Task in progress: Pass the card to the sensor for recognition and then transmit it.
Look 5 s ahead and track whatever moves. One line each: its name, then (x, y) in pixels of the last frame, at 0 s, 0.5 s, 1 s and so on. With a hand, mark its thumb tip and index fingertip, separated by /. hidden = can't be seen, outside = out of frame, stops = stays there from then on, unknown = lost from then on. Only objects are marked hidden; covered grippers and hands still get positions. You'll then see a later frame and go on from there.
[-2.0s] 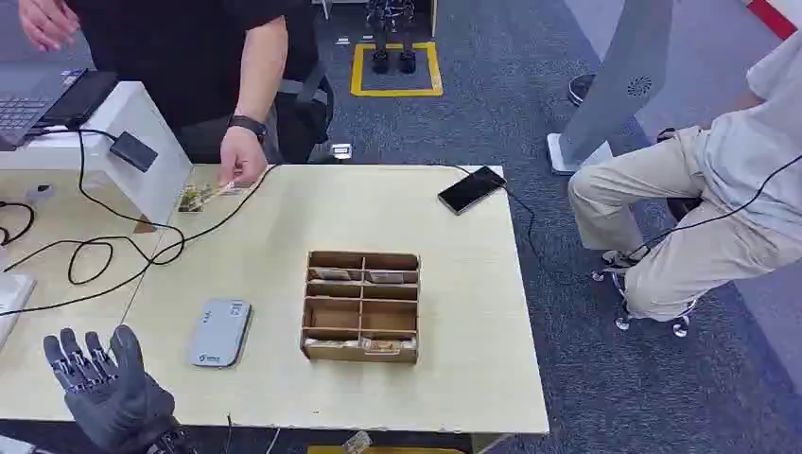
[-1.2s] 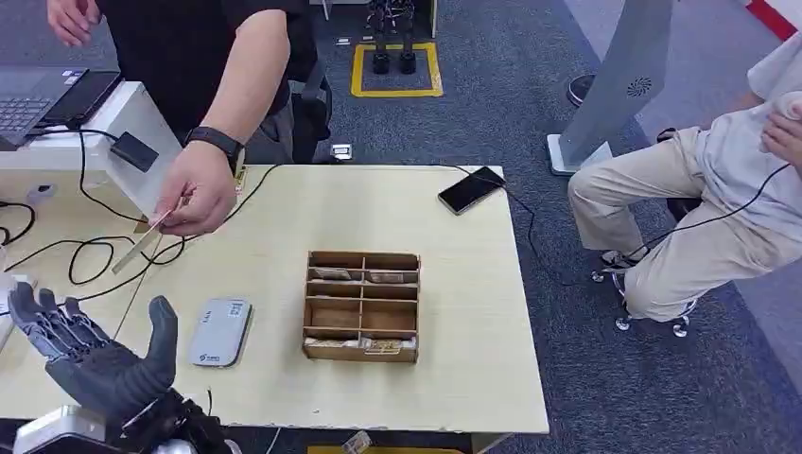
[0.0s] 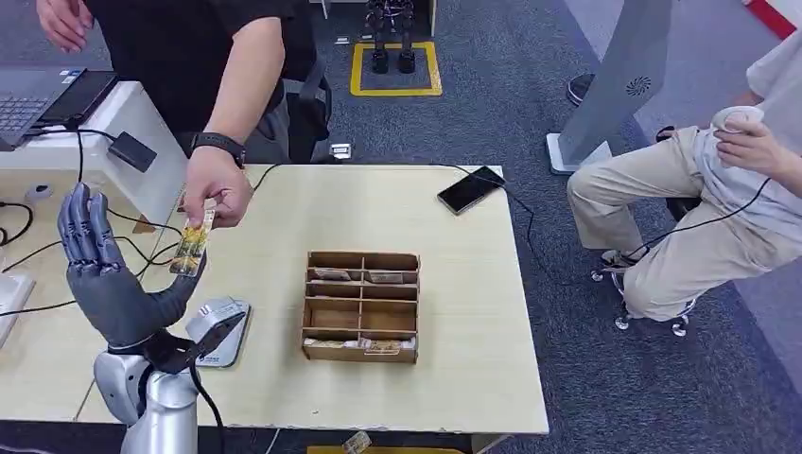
yellow picture card: (193, 242) (183, 226) (160, 238) (152, 253) (129, 267) (115, 287) (131, 304) (151, 318) (164, 324) (180, 317) (199, 305)
white handheld controller: (738, 122) (737, 124) (748, 133) (767, 197) (759, 227) (749, 243) (724, 250) (686, 245) (667, 238) (660, 233) (657, 234)
robot hand: (203, 255)/(99, 196) (183, 247)/(174, 231) (179, 241)/(179, 232) (168, 250)/(168, 241) (144, 262)/(144, 255) (113, 295)/(110, 287) (124, 312)/(122, 305) (147, 323)/(148, 315) (160, 329)/(160, 321) (170, 324)/(169, 315) (187, 309)/(185, 299)
standing person's right hand (image side): (194, 222)/(211, 219) (188, 211)/(202, 209) (194, 207)/(215, 226) (127, 98)/(128, 107) (118, 84)/(119, 94) (114, 85)/(109, 105) (122, 81)/(115, 103) (121, 81)/(116, 106) (118, 82)/(115, 108) (197, 253)/(216, 260) (222, 293)/(245, 297)
standing person's left hand (image side): (92, 24)/(81, 43) (90, 21)/(81, 40) (68, 23)/(56, 40) (89, 65)/(56, 70) (107, 70)/(80, 78) (104, 70)/(67, 94) (108, 69)/(72, 97) (110, 68)/(76, 97) (110, 68)/(77, 95) (100, 50)/(72, 75) (96, 44)/(68, 69)
seated person's hand: (734, 120)/(716, 133) (732, 123)/(713, 135) (742, 133)/(724, 147) (773, 189)/(753, 206) (752, 216)/(749, 237) (742, 230)/(738, 253) (723, 239)/(712, 259) (687, 236)/(671, 254) (671, 232)/(657, 247) (666, 228)/(650, 242) (664, 229)/(649, 243)

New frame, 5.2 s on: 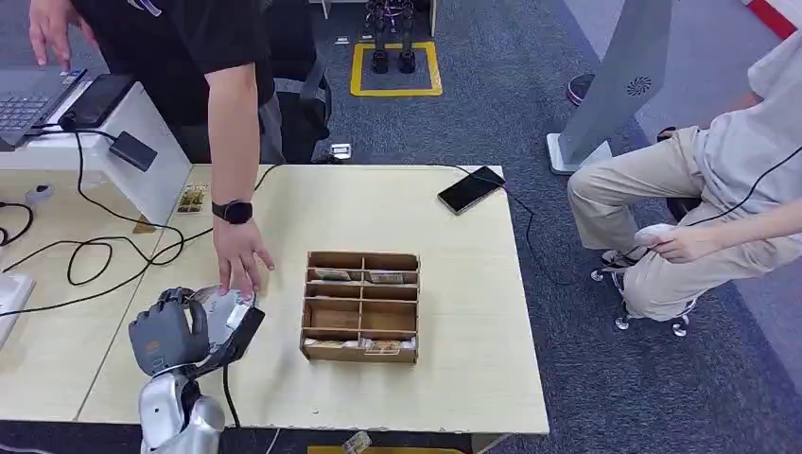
yellow picture card: (207, 300) (224, 299) (240, 299) (243, 298) (245, 283) (232, 235) (216, 221) (199, 206) (186, 195) stops
white handheld controller: (655, 235) (652, 236) (651, 234) (664, 202) (701, 130) (697, 117) hidden hidden hidden hidden hidden
robot hand: (194, 302)/(192, 292) (218, 305)/(214, 295) (240, 308)/(235, 297) (245, 307)/(239, 296) (246, 294)/(240, 285) (226, 252)/(211, 240) (244, 243)/(209, 216) (263, 235)/(207, 193) (287, 242)/(219, 181) (333, 310)/(287, 216) (372, 370)/(350, 252)
standing person's right hand (image side): (224, 291)/(247, 296) (227, 288)/(256, 292) (228, 287)/(262, 291) (229, 288)/(263, 290) (232, 278)/(263, 284) (237, 236)/(261, 266) (219, 215)/(237, 239) (201, 195)/(213, 213) (185, 181)/(193, 194) (177, 191)/(186, 202) (170, 197)/(181, 208)
standing person's left hand (image side): (95, 44)/(66, 68) (98, 46)/(70, 68) (101, 48)/(73, 69) (104, 49)/(76, 72) (100, 44)/(72, 66) (93, 38)/(63, 57) (87, 35)/(60, 55) (82, 32)/(57, 52) (77, 29)/(53, 50) stops
seated person's hand: (663, 229)/(649, 245) (659, 231)/(647, 246) (656, 227)/(644, 243) (668, 191)/(648, 207) (703, 121)/(682, 132) (708, 106)/(684, 118) (739, 100)/(720, 114) (771, 95)/(756, 110) (796, 90)/(784, 107) outside outside

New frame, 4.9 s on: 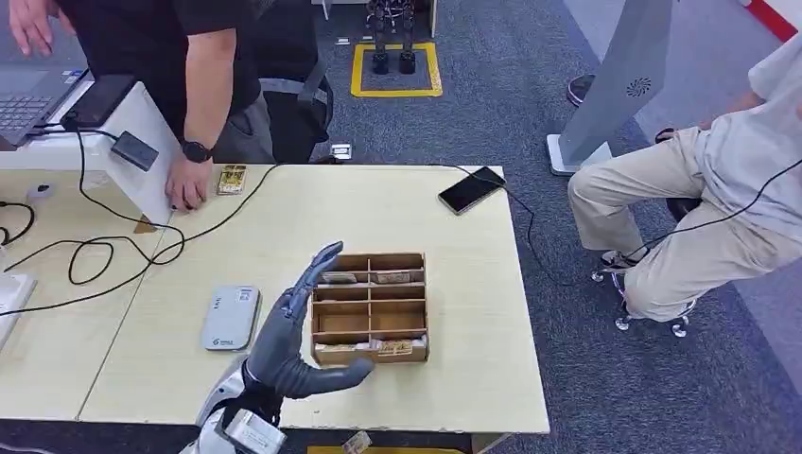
white handheld controller: hidden hidden (794, 95) (788, 93) hidden (796, 100) (786, 109) (773, 115) (762, 114) (751, 116) (739, 125)
robot hand: (370, 365)/(341, 245) (383, 390)/(386, 283) (388, 391)/(412, 299) (380, 356)/(408, 281) (384, 357)/(411, 282) (392, 391)/(419, 306) (387, 404)/(422, 323) (391, 396)/(422, 319) (403, 386)/(421, 308) (410, 377)/(422, 302) (411, 369)/(425, 303)
standing person's right hand (image side): (170, 198)/(180, 208) (170, 194)/(182, 208) (180, 188)/(193, 205) (206, 178)/(217, 197) (242, 200)/(248, 221) (289, 237)/(301, 260) (299, 243)/(312, 269) stops
standing person's left hand (image side): (74, 30)/(48, 51) (79, 34)/(55, 55) (84, 37)/(61, 58) (87, 40)/(67, 61) (88, 37)/(70, 57) (101, 34)/(85, 54) (110, 34)/(94, 54) stops
seated person's hand: outside outside (789, 84)/(776, 97) (783, 83)/(767, 96) (795, 90)/(784, 104) (795, 92)/(783, 105) (781, 99)/(767, 109) (767, 104)/(752, 113) (758, 104)/(742, 114) (748, 107)/(731, 117) (737, 115)/(721, 124)

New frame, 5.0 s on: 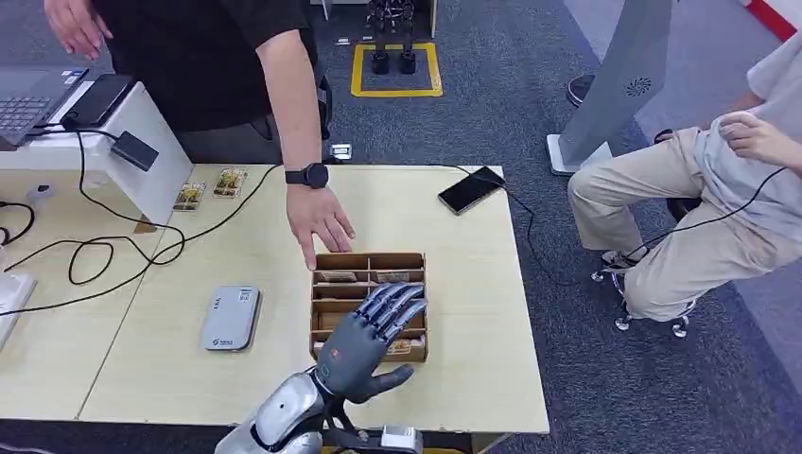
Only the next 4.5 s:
yellow picture card: (395, 347) (395, 347) (395, 347) (395, 347) (395, 347) (395, 347) hidden hidden hidden (308, 229)
white handheld controller: (739, 125) (741, 128) (742, 127) (744, 127) (729, 140) (723, 147) (727, 142) (753, 104) (729, 94) (694, 90)
robot hand: (411, 369)/(425, 303) (390, 360)/(422, 302) (391, 360)/(421, 302) (392, 360)/(420, 301) (394, 359)/(421, 307) (398, 351)/(418, 329) (395, 350)/(406, 340) (392, 349)/(401, 339) (360, 304)/(361, 294) (322, 249)/(314, 238)
standing person's right hand (image side): (299, 241)/(312, 268) (306, 233)/(321, 256) (306, 233)/(321, 256) (306, 232)/(321, 256) (306, 232)/(321, 256) (306, 233)/(321, 256) (305, 232)/(321, 255) (299, 228)/(322, 250) (310, 224)/(330, 246) (325, 220)/(341, 241)
standing person's left hand (image side): (112, 35)/(96, 55) (112, 36)/(98, 56) (111, 37)/(98, 57) (110, 38)/(98, 58) (112, 38)/(98, 58) (113, 38)/(99, 57) (113, 37)/(100, 54) (110, 33)/(100, 41) (114, 34)/(106, 42) (120, 35)/(113, 45)
seated person's hand: (737, 115)/(721, 124) (742, 119)/(724, 130) (743, 119)/(726, 130) (744, 119)/(727, 129) (728, 132)/(710, 142) (720, 139)/(704, 150) (724, 133)/(708, 145) (755, 99)/(734, 109) (735, 85)/(712, 100) (702, 77)/(677, 97)

